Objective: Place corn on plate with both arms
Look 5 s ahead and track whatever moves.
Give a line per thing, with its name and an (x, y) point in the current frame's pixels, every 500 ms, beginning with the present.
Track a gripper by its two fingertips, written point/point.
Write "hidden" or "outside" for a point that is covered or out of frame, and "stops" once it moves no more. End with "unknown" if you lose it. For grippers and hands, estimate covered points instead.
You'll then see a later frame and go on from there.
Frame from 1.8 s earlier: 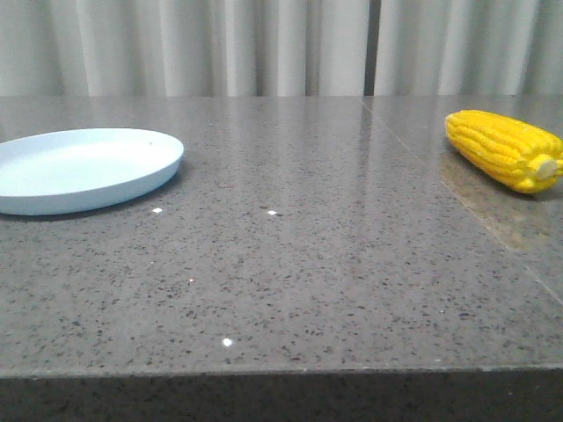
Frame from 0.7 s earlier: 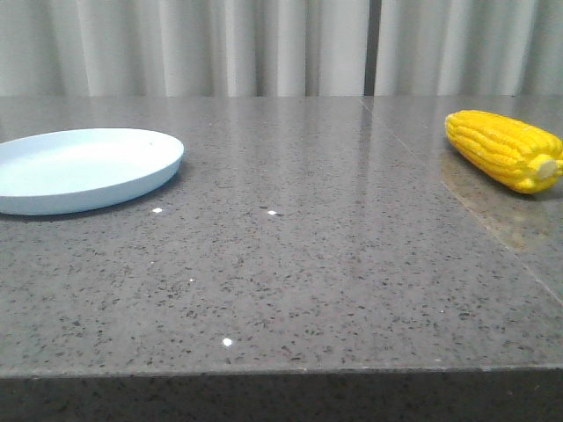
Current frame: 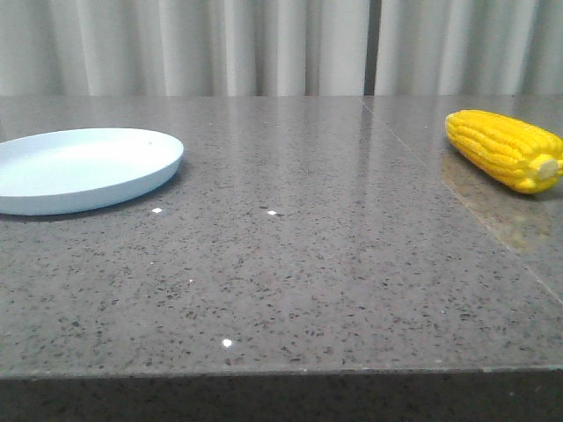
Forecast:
light blue plate: (72, 171) (72, 171) (72, 171) (72, 171) (72, 171) (82, 171) (142, 131) (228, 128) (250, 178) stops
robot's left gripper: outside outside outside outside outside/(1, 125) outside/(7, 162) (17, 131)/(19, 130) (138, 107)/(140, 106) (140, 138)/(170, 127) (7, 20)/(12, 21) outside

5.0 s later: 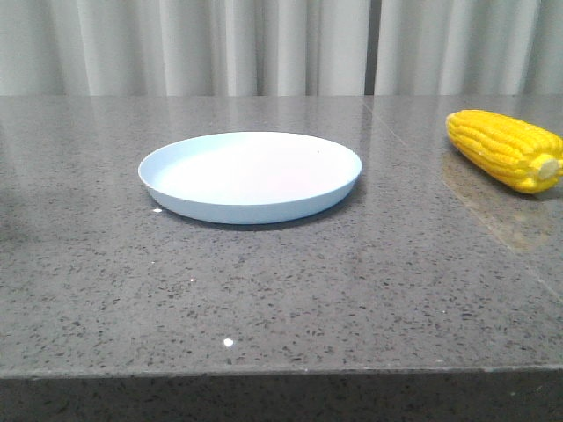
yellow corn cob: (505, 150) (505, 150) (505, 150) (505, 150) (505, 150) (505, 150) (505, 150) (506, 151) (481, 96) (379, 80) (279, 121)
robot's right gripper: outside outside outside outside outside outside (554, 36)/outside (474, 139)/(534, 146) (488, 109)/(530, 115) (332, 44)/(380, 54) (247, 138)/(295, 147)

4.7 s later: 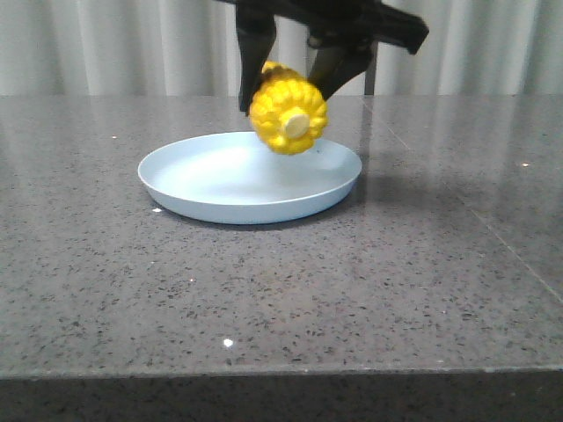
yellow corn cob: (287, 109) (273, 131) (259, 153) (256, 158) stops
robot's right gripper: (261, 92)/(309, 102) (241, 149)/(291, 158) (235, 67)/(299, 83) (345, 6)/(380, 13) outside outside outside outside stops

